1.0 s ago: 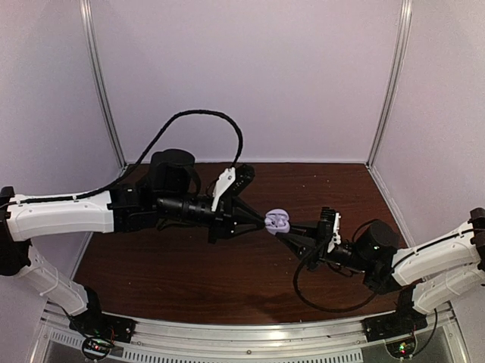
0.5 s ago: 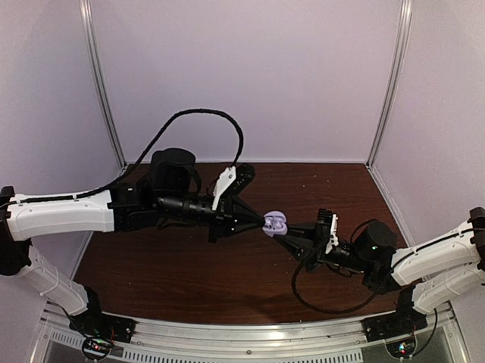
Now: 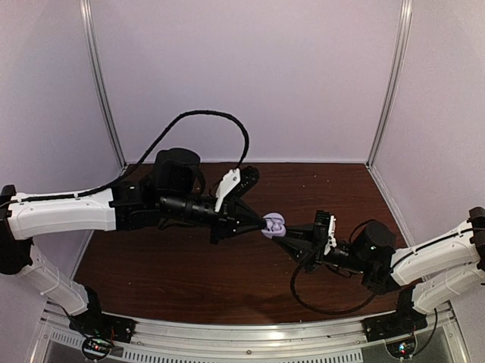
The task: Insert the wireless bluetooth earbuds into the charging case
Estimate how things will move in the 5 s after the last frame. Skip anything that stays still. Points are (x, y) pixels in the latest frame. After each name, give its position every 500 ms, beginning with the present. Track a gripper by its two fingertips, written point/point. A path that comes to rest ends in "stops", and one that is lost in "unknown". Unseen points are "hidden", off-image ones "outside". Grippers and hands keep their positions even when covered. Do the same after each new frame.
purple charging case: (274, 225) (274, 226) (272, 232) (271, 234) (270, 234) (269, 234) (270, 232) (270, 228) (267, 229) (265, 227) (265, 224)
purple earbud: (269, 225) (268, 228) (266, 233) (265, 235) (264, 236) (263, 236) (264, 234) hidden hidden hidden hidden
robot's left gripper: (265, 225)/(265, 227) (255, 222)/(256, 230) (256, 223)/(256, 230) (261, 234)/(261, 238) (256, 221)/(256, 251) (252, 207)/(256, 250) (263, 222)/(260, 265) (266, 218)/(265, 257) (271, 217)/(271, 245) (271, 216)/(270, 255) (268, 213)/(269, 249)
robot's right gripper: (273, 237)/(276, 230) (274, 238)/(276, 231) (273, 244)/(274, 236) (271, 245)/(273, 238) (272, 245)/(273, 237) (271, 245)/(272, 238) (272, 242)/(272, 235) (272, 235)/(271, 230) (268, 233)/(268, 229) (267, 233)/(267, 229) (266, 229)/(266, 226)

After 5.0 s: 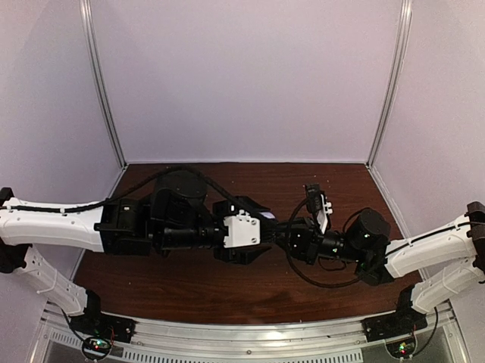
purple charging case: (264, 224) (263, 223) (262, 224) (256, 226) (245, 222) (258, 219) stops
robot's left gripper: (268, 212)/(269, 249) (267, 213)/(268, 241) (267, 214)/(267, 237) (265, 228)/(264, 251) (242, 209)/(247, 229) (258, 212)/(264, 224) (257, 210)/(264, 220) (256, 209)/(267, 224) (250, 178)/(267, 196) (179, 169)/(201, 173) (163, 197)/(185, 199)
robot's right gripper: (266, 229)/(266, 226) (265, 229)/(265, 226) (265, 228)/(264, 226) (269, 218)/(268, 213) (291, 194)/(298, 188) (308, 193)/(322, 188) (304, 201)/(320, 197) (301, 197)/(320, 196) (304, 192)/(325, 191) (319, 182)/(341, 184) (317, 199)/(339, 200)

